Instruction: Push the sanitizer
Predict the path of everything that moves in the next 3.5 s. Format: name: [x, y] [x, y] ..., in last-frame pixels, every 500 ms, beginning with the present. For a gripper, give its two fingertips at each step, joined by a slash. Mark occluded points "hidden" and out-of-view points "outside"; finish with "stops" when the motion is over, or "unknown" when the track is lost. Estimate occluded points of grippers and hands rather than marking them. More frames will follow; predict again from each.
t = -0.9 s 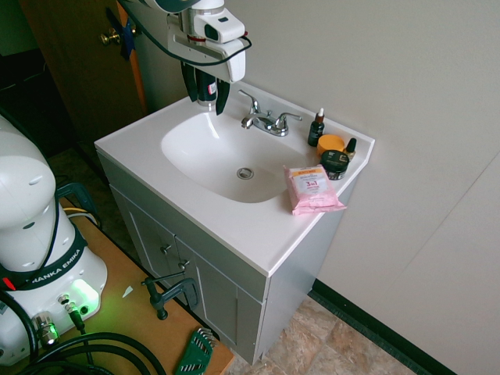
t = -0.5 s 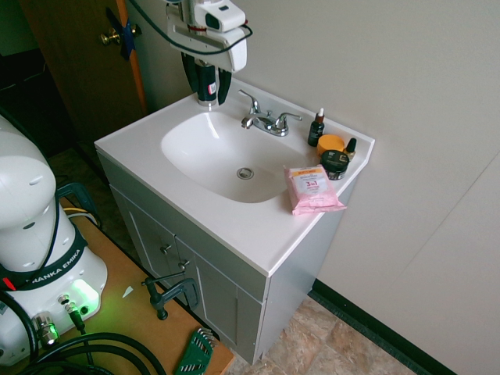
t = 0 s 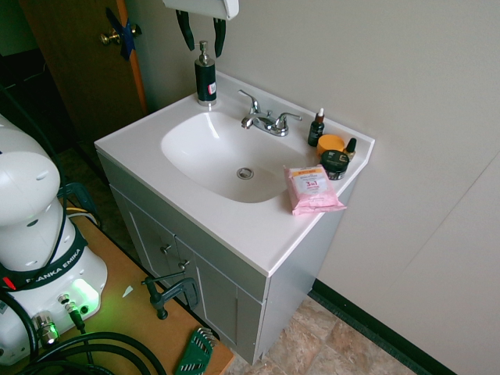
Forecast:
gripper: [221, 49]/[196, 43] [216, 23]/[192, 18] [213, 23]/[197, 20] [206, 35]/[200, 34] [206, 36]/[205, 36] [205, 42]/[205, 42] [213, 24]/[213, 24] [220, 65]/[216, 63]

